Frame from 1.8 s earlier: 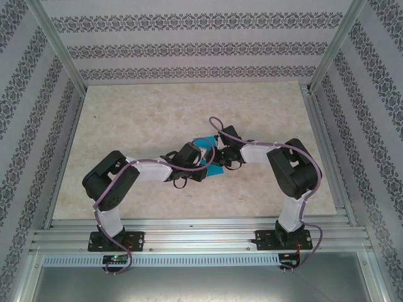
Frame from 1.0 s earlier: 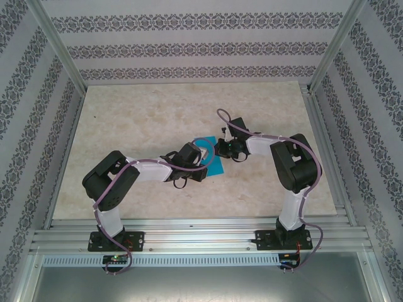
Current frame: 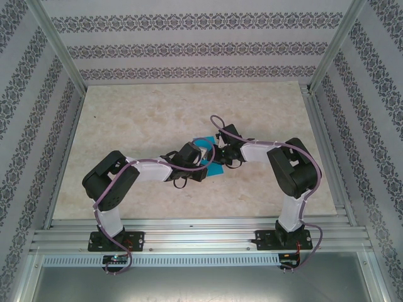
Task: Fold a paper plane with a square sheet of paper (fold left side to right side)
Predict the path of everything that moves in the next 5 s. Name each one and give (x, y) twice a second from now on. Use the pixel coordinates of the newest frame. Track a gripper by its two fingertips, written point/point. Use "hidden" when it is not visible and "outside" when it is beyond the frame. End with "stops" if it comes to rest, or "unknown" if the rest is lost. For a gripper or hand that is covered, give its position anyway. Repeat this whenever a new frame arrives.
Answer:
blue paper sheet: (208, 156) (208, 156) (208, 156) (208, 156) (208, 156) (208, 156) (207, 156) (207, 156) (207, 157) (203, 138) (199, 120)
robot's left gripper: (203, 174)/(205, 174) (201, 178)/(202, 178) (196, 184)/(198, 184) (188, 168)/(194, 167) (199, 161)/(204, 160) (201, 159)/(201, 159) (199, 160)/(200, 160) (198, 160)/(199, 160) (197, 161)/(198, 160) (173, 140)/(184, 134) (191, 134)/(194, 128)
robot's right gripper: (208, 160)/(209, 160) (208, 160)/(209, 160) (208, 160)/(209, 160) (214, 148)/(220, 150) (220, 159)/(226, 161) (214, 157)/(221, 161) (210, 158)/(216, 162) (206, 157)/(211, 161) (209, 159)/(209, 159) (212, 137)/(212, 137) (205, 117)/(205, 117)

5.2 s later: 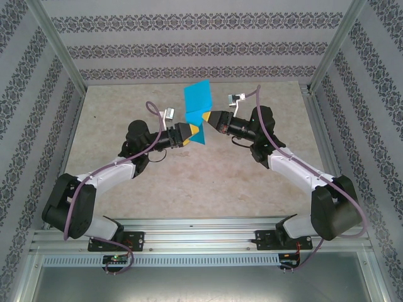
blue paper sheet: (198, 113) (198, 114) (187, 123) (190, 147) (195, 164) (195, 164) (195, 164) (194, 164) (190, 165) stops
robot's left gripper: (197, 134)/(198, 130) (198, 133)/(198, 133) (185, 143)/(186, 143) (181, 165)/(181, 165) (197, 174)/(206, 179) (173, 149)/(184, 145) (170, 155)/(181, 150) (168, 155)/(179, 150) (165, 158)/(176, 153) (164, 165)/(173, 160) (166, 169)/(175, 163)
robot's right gripper: (203, 116)/(203, 116) (203, 119)/(203, 120) (244, 120)/(252, 125) (267, 143)/(277, 148) (266, 148)/(277, 154) (216, 152)/(226, 157) (199, 151)/(214, 156) (191, 154)/(209, 159) (184, 152)/(199, 155) (187, 153)/(200, 153) (189, 153)/(199, 154)

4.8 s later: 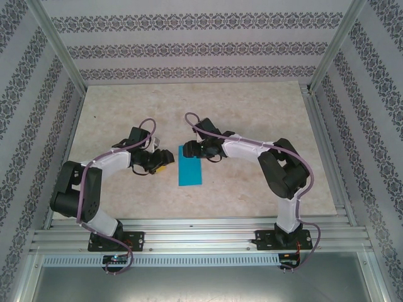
robot's left gripper: (165, 168)/(174, 162) (167, 171)/(176, 165) (174, 170)/(181, 165) (180, 169)/(186, 165) (182, 168)/(184, 166) (183, 166)/(183, 166) (182, 165)/(183, 165) (181, 166)/(183, 165) (180, 150)/(185, 148) (187, 158)/(190, 157) (188, 158)/(191, 158)
robot's right gripper: (186, 153)/(197, 154) (192, 153)/(199, 154) (193, 153)/(200, 154) (193, 153)/(199, 154) (193, 153)/(200, 154) (194, 166)/(205, 161) (179, 189)/(187, 176) (182, 179)/(182, 179) (184, 180)/(184, 180) (186, 177)/(186, 177) (192, 163)/(192, 163)

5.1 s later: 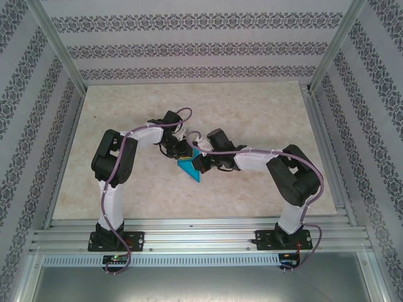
robot's left gripper: (188, 159)/(191, 158) (188, 159)/(191, 158) (188, 159)/(191, 158) (188, 159)/(191, 158) (188, 159)/(192, 158) (188, 156)/(193, 155) (182, 151)/(185, 150) (190, 164)/(192, 163) (187, 168)/(188, 167) stops

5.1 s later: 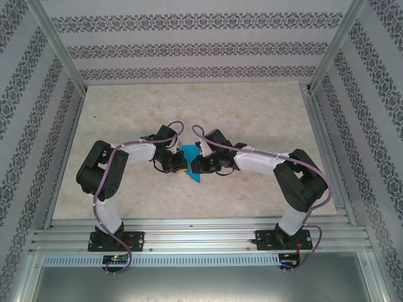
robot's left gripper: (185, 170)/(187, 170) (185, 170)/(187, 170) (186, 170)/(187, 170) (187, 170)/(187, 170) (187, 170)/(187, 170) (186, 170)/(188, 169) (191, 172)/(191, 172) (193, 175)/(194, 175) (189, 172)/(190, 172) (178, 159)/(179, 158) (164, 146)/(170, 143)
robot's right gripper: (192, 170)/(194, 170) (190, 181)/(193, 181) (193, 183)/(194, 183) (198, 188)/(198, 188) (193, 179)/(193, 179) (197, 183)/(197, 183) (197, 183)/(197, 183) (197, 184)/(197, 184) (198, 183)/(198, 183) (197, 182)/(197, 182) (197, 174)/(200, 174)

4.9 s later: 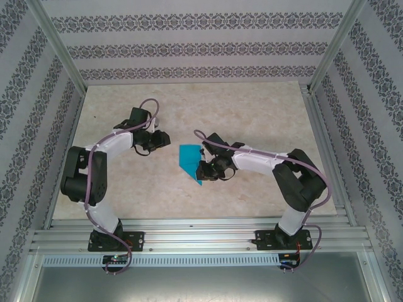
robot's left gripper: (164, 146)/(169, 144) (168, 162)/(175, 157) (170, 163)/(178, 158) (180, 163)/(186, 159) (183, 163)/(185, 162) (184, 161)/(185, 161) (184, 161)/(185, 160) (181, 161)/(185, 158) (170, 150)/(182, 143) (174, 161)/(179, 157) (184, 166)/(188, 163)
robot's right gripper: (198, 179)/(201, 180) (192, 163)/(197, 163) (197, 164)/(197, 164) (199, 165)/(199, 165) (200, 163)/(204, 163) (188, 179)/(196, 173) (191, 179)/(196, 174) (194, 175)/(194, 175) (197, 171)/(197, 171) (197, 176)/(197, 176) (198, 176)/(198, 176)

